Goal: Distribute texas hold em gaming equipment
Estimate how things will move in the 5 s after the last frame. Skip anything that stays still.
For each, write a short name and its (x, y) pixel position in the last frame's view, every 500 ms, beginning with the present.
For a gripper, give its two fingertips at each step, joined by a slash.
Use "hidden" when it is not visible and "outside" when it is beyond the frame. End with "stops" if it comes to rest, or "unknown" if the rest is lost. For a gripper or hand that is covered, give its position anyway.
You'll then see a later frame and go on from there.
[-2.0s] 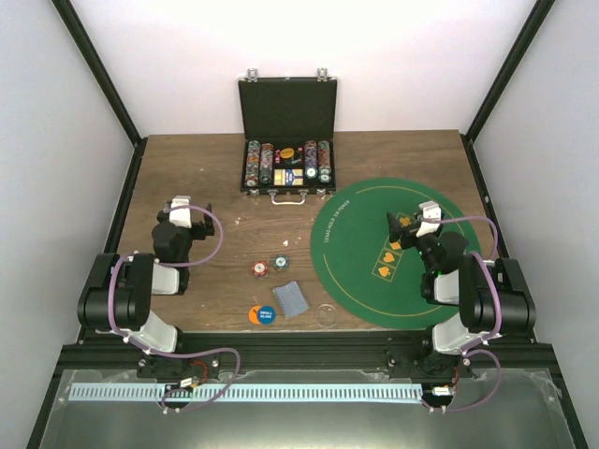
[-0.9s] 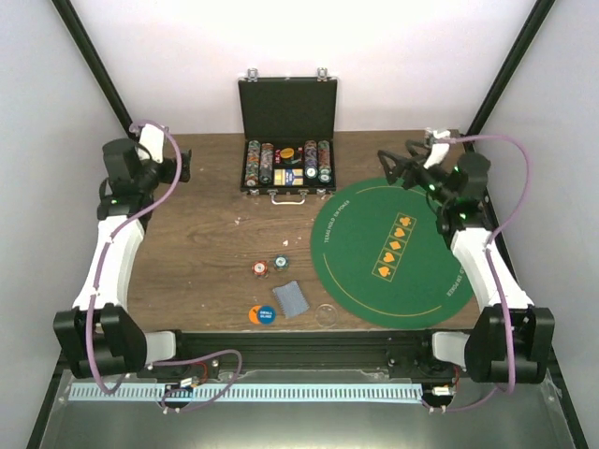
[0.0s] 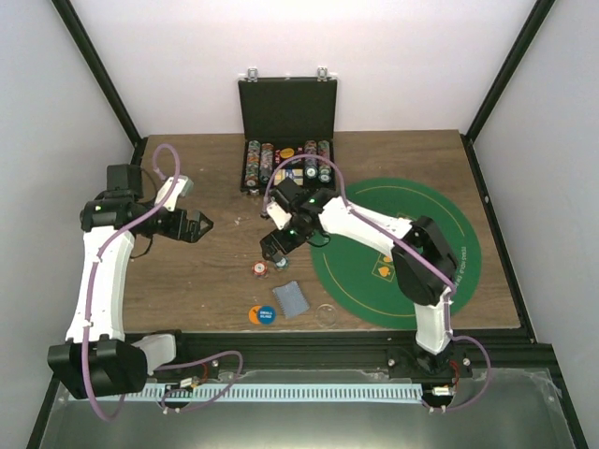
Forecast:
robot's right gripper: (265, 257)/(290, 240) (273, 274)/(294, 256) (274, 272)/(290, 256) (279, 269)/(290, 258) (280, 269)/(290, 259) (280, 269)/(289, 260) (277, 275)/(293, 259) (294, 276)/(323, 256) (316, 329)/(347, 312) (316, 328)/(340, 313) (319, 325)/(336, 314)

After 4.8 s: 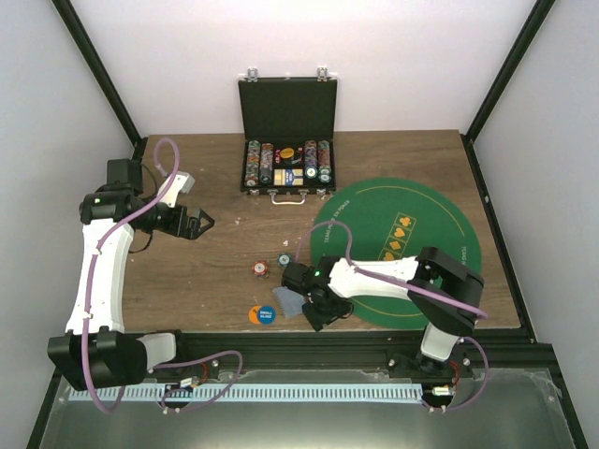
robot's right gripper: (317, 325)/(334, 315) (328, 279)/(347, 272) (353, 199)/(371, 198) (349, 204)/(365, 202) (345, 204)/(366, 201) (336, 188)/(364, 180) (256, 316)/(261, 286) (258, 326)/(259, 297) (263, 329)/(262, 305) (264, 325)/(264, 307) (260, 328)/(260, 310)

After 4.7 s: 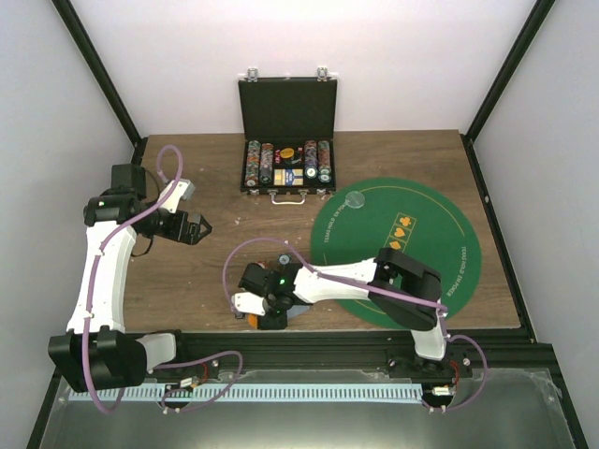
robot's left gripper: (182, 221)/(211, 230) (183, 221)/(211, 230) (184, 221)/(212, 230) (193, 223)/(219, 233) (213, 234)/(234, 251) (240, 274)/(250, 299) (252, 304)/(255, 334) (256, 315)/(255, 342) (261, 306)/(258, 333) (261, 313)/(259, 330) (261, 314)/(259, 331)
robot's right gripper: (263, 328)/(263, 311) (257, 326)/(257, 308) (281, 241)/(290, 226) (398, 196)/(414, 197) (429, 208)/(444, 213) (442, 211)/(457, 217) (435, 219)/(462, 229) (436, 199)/(467, 211) (426, 189)/(456, 201) (423, 185)/(455, 195) (418, 183)/(451, 192)

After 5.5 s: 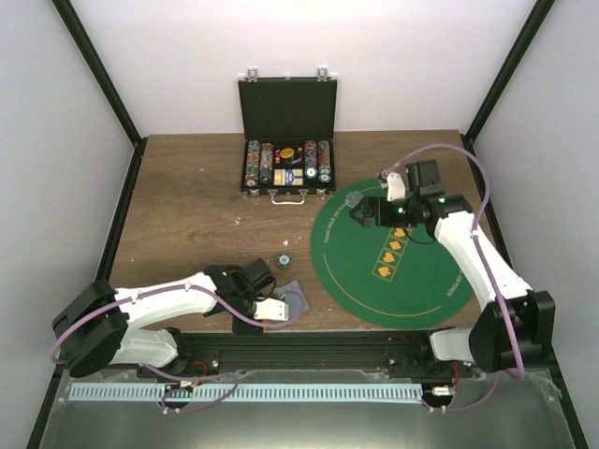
orange big blind button: hidden (272, 297) (284, 265) (289, 252) hidden (345, 260) (353, 284) (340, 289) stops
robot's left gripper: (262, 317)/(261, 334) (272, 292)/(274, 309) (284, 251)/(288, 269) (285, 244)/(291, 262) (285, 238)/(291, 255) (271, 223)/(286, 258) (254, 219)/(273, 251) (253, 219)/(271, 251) (251, 219)/(270, 251) (230, 213)/(253, 241) (189, 221)/(219, 236)
robot's right gripper: (352, 214)/(377, 215) (316, 259)/(332, 263) (300, 246)/(308, 252) (287, 247)/(294, 252) (286, 249)/(286, 249) (343, 247)/(343, 247) (354, 288)/(354, 289) (340, 291)/(340, 291) (339, 277)/(352, 283) (335, 246)/(358, 242) (278, 232)/(304, 211)

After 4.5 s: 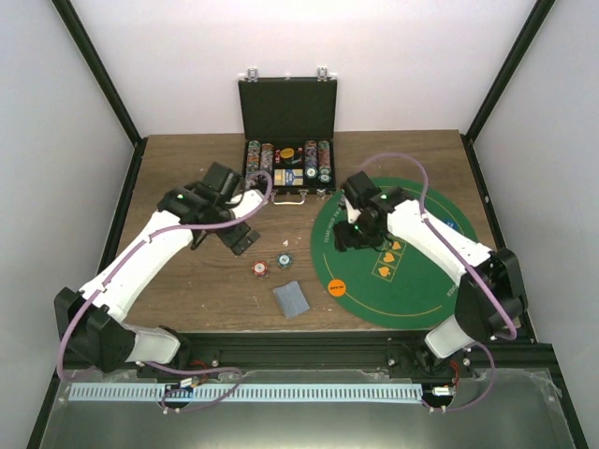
robot's left gripper: (231, 213)/(254, 241) (189, 221)/(219, 236) stops
robot's right gripper: (335, 247)/(358, 244) (279, 232)/(305, 211) (271, 266)/(292, 244) (275, 276)/(292, 256) (281, 267)/(291, 255) (281, 266)/(293, 253) (280, 270)/(294, 254) (282, 267)/(290, 258) (280, 257)/(289, 248) (340, 216)/(352, 212) (420, 208)/(433, 209)

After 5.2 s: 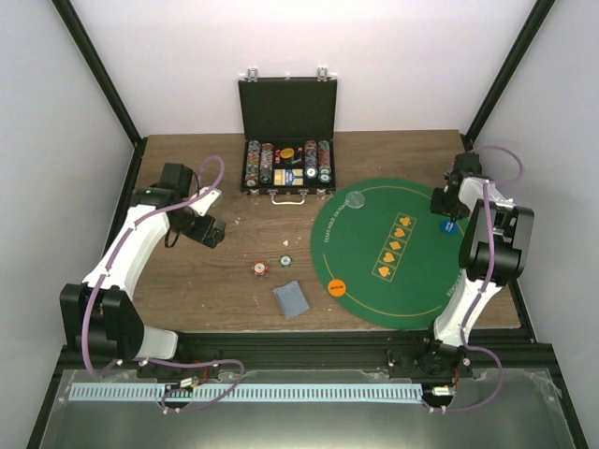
robot's left gripper: (194, 224)/(223, 238) (195, 225)/(224, 239) (195, 225)/(223, 239) (195, 225)/(223, 239) (194, 225)/(224, 238) (171, 223)/(203, 231) stops
robot's right gripper: (435, 208)/(448, 211) (436, 205)/(448, 208) (434, 205)/(449, 208) (426, 199)/(457, 205) (310, 194)/(334, 175) (252, 276)/(263, 247) (257, 285)/(267, 258) (259, 279)/(263, 266) (257, 277)/(262, 265) (264, 257)/(271, 245) (331, 277)/(344, 271)

